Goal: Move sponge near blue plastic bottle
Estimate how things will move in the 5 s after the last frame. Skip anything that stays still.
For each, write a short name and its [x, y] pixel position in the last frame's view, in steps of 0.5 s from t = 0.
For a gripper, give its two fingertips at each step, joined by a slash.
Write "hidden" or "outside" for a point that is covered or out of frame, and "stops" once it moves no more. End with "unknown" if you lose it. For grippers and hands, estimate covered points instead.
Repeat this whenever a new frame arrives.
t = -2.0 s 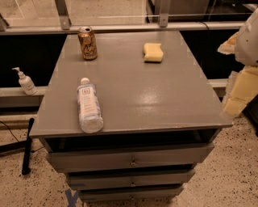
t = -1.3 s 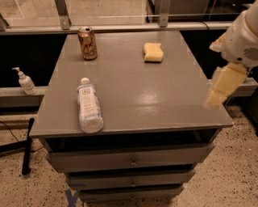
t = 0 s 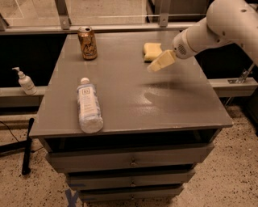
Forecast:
yellow sponge: [153, 53] [153, 53] [152, 52] [150, 52] [149, 51] [142, 74] [135, 98] [125, 109] [121, 111] [118, 114] [121, 109]
robot gripper: [164, 49]/[149, 70] [152, 48]/[140, 64] [148, 49]/[141, 60] [146, 50]/[144, 58] [144, 48]/[145, 55] [139, 71]/[139, 78] [133, 94]/[133, 101] [125, 106]/[124, 115] [121, 109]/[121, 121] [118, 111]/[118, 128] [127, 97]/[128, 120]

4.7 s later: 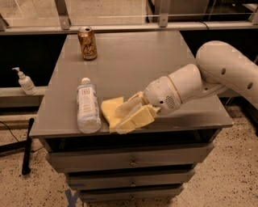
yellow sponge: [117, 114] [123, 107] [129, 100] [133, 95] [133, 95] [133, 95] [133, 95] [133, 95] [133, 95] [133, 95] [127, 97]
robot gripper: [117, 112]/[117, 130] [133, 89]/[134, 115] [149, 67]/[150, 100] [164, 49]/[165, 89] [178, 40]/[176, 87] [188, 40]/[189, 89] [177, 53]/[181, 103] [159, 69]/[164, 119] [147, 80]/[149, 129] [142, 84]/[143, 131] [133, 86]/[135, 135]

